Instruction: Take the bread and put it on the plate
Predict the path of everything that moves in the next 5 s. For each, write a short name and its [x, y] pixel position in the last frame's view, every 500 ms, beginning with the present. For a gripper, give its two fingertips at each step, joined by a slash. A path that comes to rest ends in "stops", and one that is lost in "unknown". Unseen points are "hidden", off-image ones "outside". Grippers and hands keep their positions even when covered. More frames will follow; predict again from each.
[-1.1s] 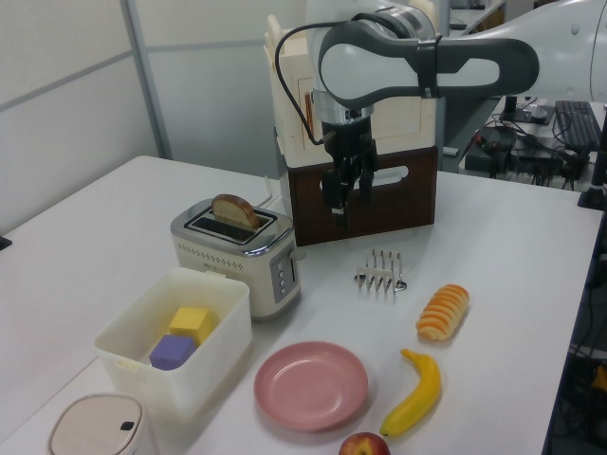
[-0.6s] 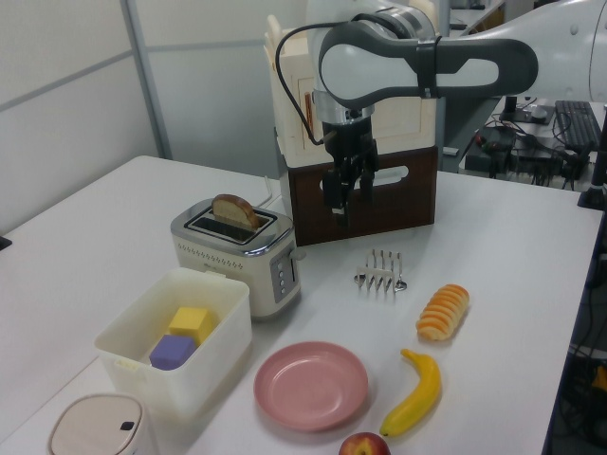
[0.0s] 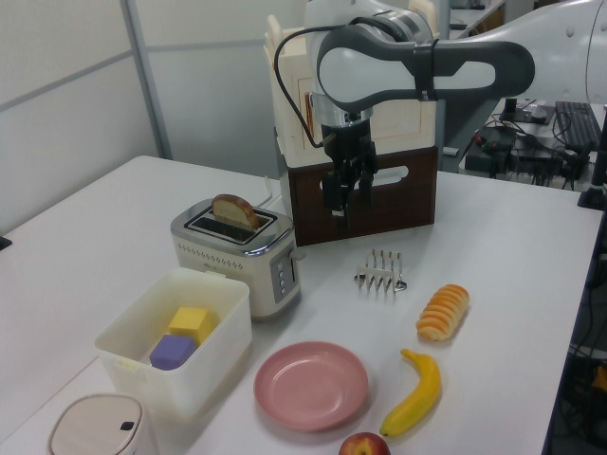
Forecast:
slice of bread: [237, 226] [237, 226] [237, 226] [237, 226] [237, 224] [235, 213] [251, 209] [277, 220] [292, 293] [300, 346] [306, 378]
gripper: [365, 203]/[343, 226] [335, 190]/[311, 212] [285, 186]/[256, 205] [266, 189]/[237, 208] [260, 202]/[238, 222] [245, 205]/[242, 208] [238, 142]/[234, 144] [274, 184]/[271, 186] [289, 264]/[285, 265] [296, 316]/[292, 318] [300, 343]/[292, 348]

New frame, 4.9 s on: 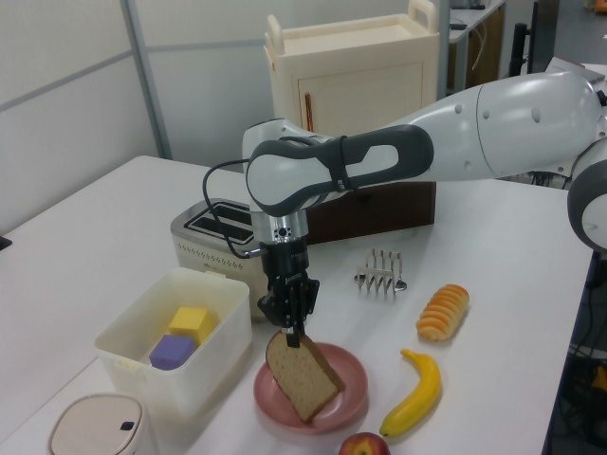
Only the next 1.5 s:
slice of bread: [303, 375] [315, 387] stops
gripper: [298, 342]/[294, 345] [310, 323]/[283, 341] [315, 269]/[288, 295] [341, 211]/[314, 236]

